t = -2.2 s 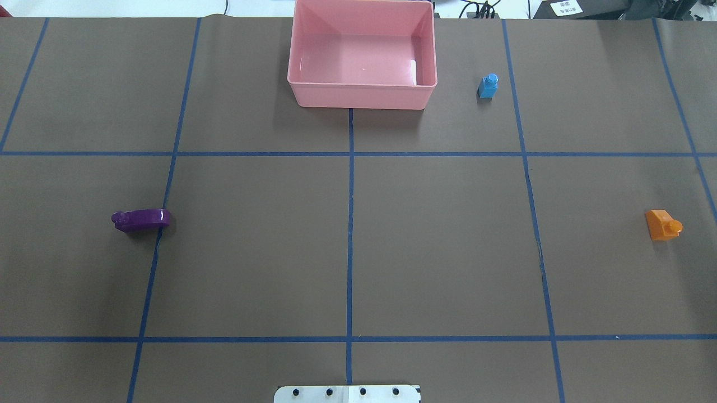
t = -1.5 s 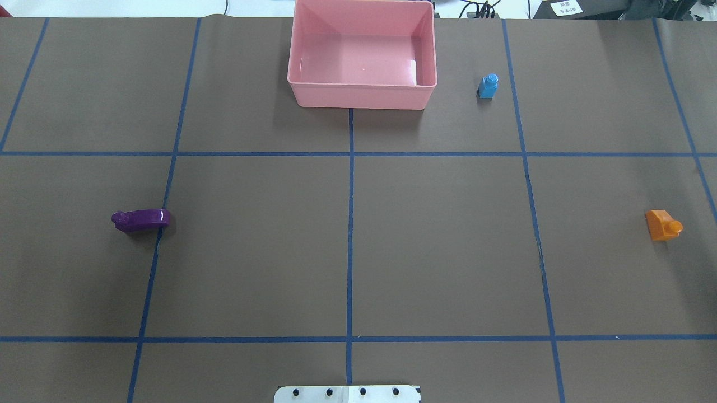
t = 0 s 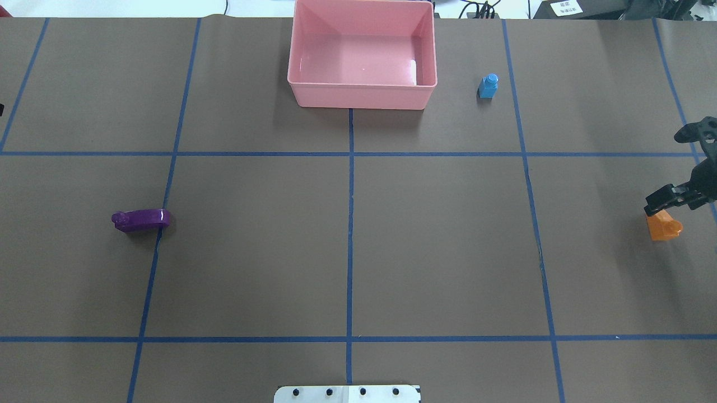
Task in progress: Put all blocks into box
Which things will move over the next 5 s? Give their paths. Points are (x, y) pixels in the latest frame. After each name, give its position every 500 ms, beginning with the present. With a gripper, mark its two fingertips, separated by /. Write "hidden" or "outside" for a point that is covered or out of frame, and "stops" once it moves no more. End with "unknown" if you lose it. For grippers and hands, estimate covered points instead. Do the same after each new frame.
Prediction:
orange block: (663, 225) (663, 225) (671, 186) (680, 142) (679, 99) (627, 54) (589, 21) hidden hidden (423, 2) (395, 36)
robot's left gripper: outside outside/(7, 108) outside/(29, 106) (47, 130)/(89, 134) (94, 162)/(130, 177) (117, 177)/(140, 207) (122, 182)/(140, 216) (130, 192)/(146, 227) (134, 201)/(149, 233) (139, 212)/(145, 225) (133, 212)/(140, 226)
robot's right gripper: (646, 213)/(685, 207) (644, 229)/(682, 223) (651, 231)/(666, 229) (670, 184)/(684, 184) (668, 101)/(682, 103) (622, 39)/(637, 45) (557, 17)/(572, 25) outside outside outside/(430, 2) (388, 12)/(409, 16)

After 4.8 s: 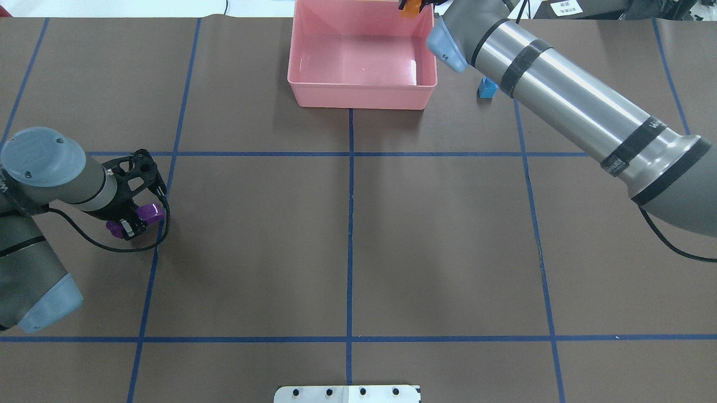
orange block: (411, 6) (380, 63) stops
purple block: (136, 221) (142, 196) (200, 136) (282, 62) (320, 14) (332, 2) (337, 11) (345, 54) stops
small blue block: (487, 86) hidden (487, 86) (487, 86) (487, 86) (487, 86) (487, 86) (489, 86) (483, 57) (459, 22) (438, 29)
robot's left gripper: (136, 213)/(143, 226) (137, 190)/(146, 203) (202, 126)/(218, 133) (285, 52)/(302, 54) outside outside outside outside outside (249, 25)/(294, 34) (124, 104)/(168, 125)
robot's right gripper: (401, 7)/(416, 10) (378, 8)/(414, 14) (425, 0)/(469, 5) (485, 46)/(526, 39) (489, 71)/(526, 61) (475, 83)/(511, 73) (474, 97)/(505, 87) (478, 94)/(499, 88) (476, 61)/(490, 58) (449, 23)/(464, 22) (417, 7)/(432, 8)

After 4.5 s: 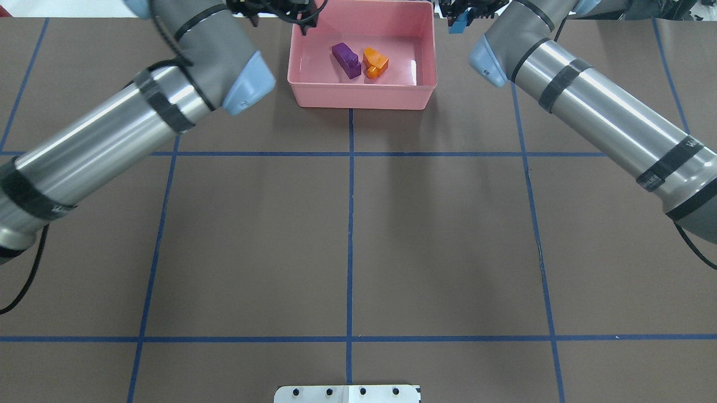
small blue block: (458, 21) (438, 29) (418, 36) (403, 41) hidden hidden (409, 41) stops
robot's left gripper: (247, 26)/(292, 35) (123, 105)/(167, 126) (35, 171)/(78, 198) outside/(30, 258) outside/(17, 337) outside outside outside outside outside outside
robot's right gripper: (449, 22)/(463, 22) (417, 8)/(431, 8) (391, 15)/(406, 16) (370, 15)/(406, 17) (366, 6)/(407, 9) (409, 24)/(455, 24) (491, 80)/(540, 74) (541, 115)/(593, 106) (570, 126)/(622, 115) (591, 135)/(642, 122) (630, 152)/(680, 136)

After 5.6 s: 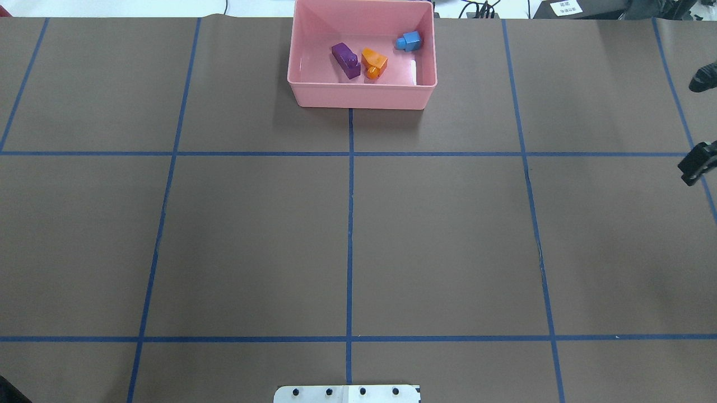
long blue block: hidden (55, 397) (107, 304) (184, 175) (266, 44) (314, 5) (328, 0) (343, 1) (366, 12) (368, 34) (389, 54)
robot's left gripper: outside outside (93, 313)/(104, 316) (171, 173)/(184, 171) (254, 28)/(269, 22) outside outside outside outside (351, 19)/(363, 15) (338, 19)/(375, 7)
robot's right gripper: (684, 182)/outside outside outside outside outside outside outside outside stops

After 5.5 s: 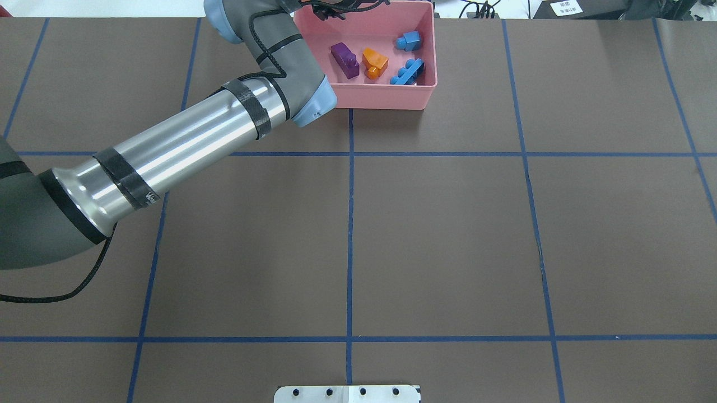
green block: hidden hidden hidden (687, 74) (573, 57) (459, 40) (374, 39) (370, 77) stops
robot's left gripper: (345, 11)/outside (348, 6)/outside outside (116, 23)/(165, 23) outside/(38, 80) outside outside outside outside outside outside
robot's right gripper: outside outside outside (679, 56)/(698, 60) (505, 6)/(523, 12) outside (362, 12)/(378, 15) (356, 6)/(389, 9) outside (612, 11)/(655, 5) (695, 60)/outside

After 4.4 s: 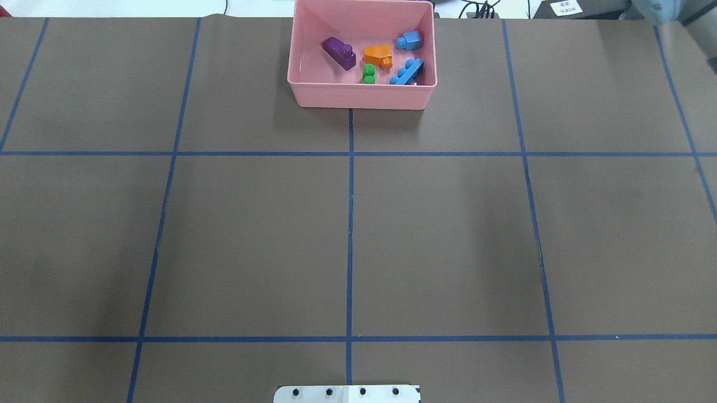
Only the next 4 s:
robot's right gripper: outside (681, 50)/outside outside outside outside outside stops

